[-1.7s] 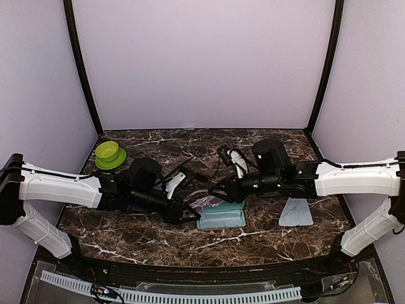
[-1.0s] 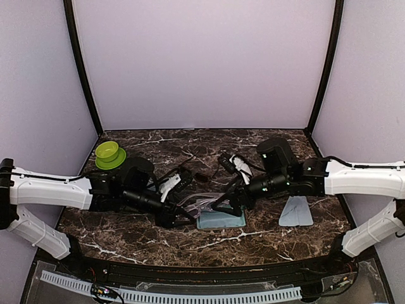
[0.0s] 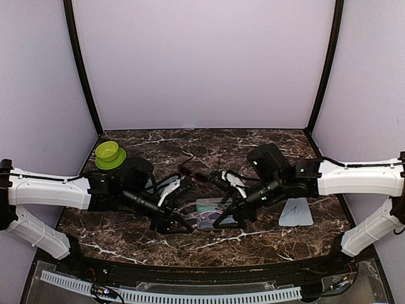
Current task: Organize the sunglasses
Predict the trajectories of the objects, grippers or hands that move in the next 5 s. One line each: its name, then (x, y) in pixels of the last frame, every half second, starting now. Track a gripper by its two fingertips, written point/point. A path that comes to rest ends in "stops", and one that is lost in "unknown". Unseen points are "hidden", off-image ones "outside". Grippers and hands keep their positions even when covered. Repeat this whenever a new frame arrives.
robot's left gripper: (192, 222)/(192, 231) (192, 223)/(192, 232) (192, 222)/(193, 232) (190, 219)/(192, 232) (184, 214)/(184, 231) (173, 212)/(173, 231) (171, 195)/(175, 213) (185, 184)/(196, 195) (187, 190)/(200, 201) (186, 196)/(198, 207) (188, 194)/(198, 205)

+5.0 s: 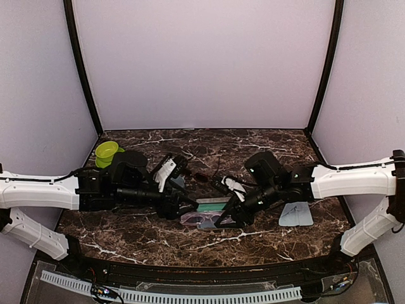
clear pink sunglasses with purple lenses: (204, 219) (203, 217) (193, 220) (191, 221) (193, 220) (193, 220) (193, 220) (193, 220) (193, 219) (193, 216) (194, 206)
robot's left gripper: (189, 194)/(198, 206) (183, 194)/(187, 216) (181, 202)/(181, 231) (193, 211)/(191, 238) (196, 208)/(196, 227) (197, 208)/(198, 229) (193, 213)/(194, 230) (194, 214)/(194, 228) (194, 215)/(195, 225) (194, 212)/(196, 222) (192, 209)/(194, 219)
robot's right gripper: (216, 225)/(220, 218) (209, 224)/(214, 219) (205, 226)/(210, 226) (201, 225)/(207, 227) (201, 226)/(206, 228) (201, 227)/(207, 228) (202, 227)/(208, 228) (202, 226)/(208, 228) (202, 225)/(208, 227) (201, 223)/(211, 225) (207, 215)/(218, 217)

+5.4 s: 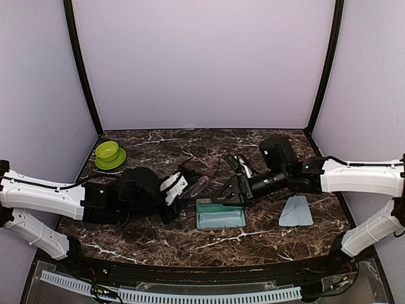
clear pink sunglasses with purple lenses: (193, 189) (193, 181) (193, 179) (192, 179) (193, 177) (192, 176) (191, 179) (190, 181) (189, 182) (193, 184) (206, 188)
robot's left gripper: (188, 192)/(193, 200) (190, 187)/(198, 193) (191, 187)/(199, 192) (190, 187)/(198, 192) (189, 186)/(197, 190) (189, 185)/(197, 190) (188, 185)/(197, 190) (188, 185)/(197, 190) (188, 185)/(197, 190) (186, 183)/(199, 190) (177, 183)/(199, 196)
robot's right gripper: (213, 200)/(223, 204) (203, 188)/(211, 191) (191, 190)/(201, 193) (187, 188)/(199, 192) (207, 157)/(227, 160) (201, 163)/(220, 165) (194, 169)/(213, 171) (189, 173)/(203, 175) (187, 174)/(198, 176) (188, 172)/(197, 174) (205, 171)/(216, 169)

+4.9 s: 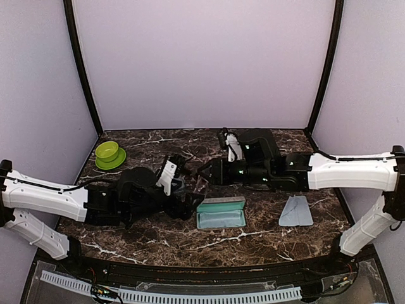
clear pink sunglasses with purple lenses: (201, 187) (223, 192) (226, 205) (224, 212) (222, 214) (222, 215) (221, 216) stops
robot's left gripper: (182, 183)/(204, 197) (156, 167)/(178, 175) (145, 165)/(168, 172) (139, 164)/(162, 168) (137, 164)/(161, 168) (136, 166)/(160, 171) (136, 167)/(160, 172) (137, 169)/(160, 173) stops
robot's right gripper: (199, 171)/(210, 170) (211, 179)/(221, 172) (211, 206)/(217, 194) (210, 216)/(211, 202) (211, 221)/(211, 208) (211, 223)/(210, 209) (211, 223)/(210, 210) (211, 224)/(210, 211) stops

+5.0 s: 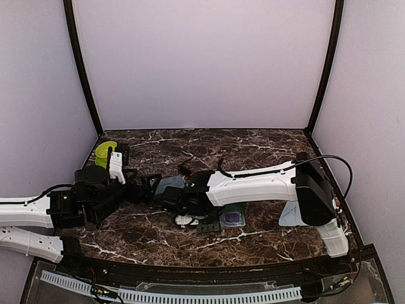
robot's left gripper: (137, 171)/(160, 175) (137, 171)/(160, 176) (137, 172)/(160, 176) (144, 185)/(164, 189) (163, 211)/(182, 218) (179, 213)/(199, 221) stops
robot's right gripper: (212, 227)/(211, 213) (212, 227)/(211, 212) (212, 228)/(212, 213) (210, 225)/(213, 206) (227, 195)/(238, 180) (241, 187)/(254, 176) stops

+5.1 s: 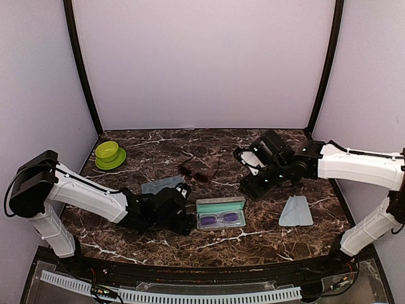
robot's left gripper: (176, 214)/(196, 222) (179, 214)/(198, 222) (179, 213)/(199, 221) (181, 211)/(201, 219) (181, 213)/(202, 227) (185, 215)/(204, 230) (185, 213)/(203, 226) (185, 212)/(204, 225) stops
robot's right gripper: (241, 190)/(254, 179) (242, 191)/(255, 181) (243, 194)/(256, 183) (243, 198)/(257, 188) (242, 198)/(255, 188) (242, 199)/(255, 189) (242, 200)/(255, 190) (242, 200)/(255, 190) (241, 203)/(255, 193) (245, 223)/(258, 214) (241, 224)/(254, 216)

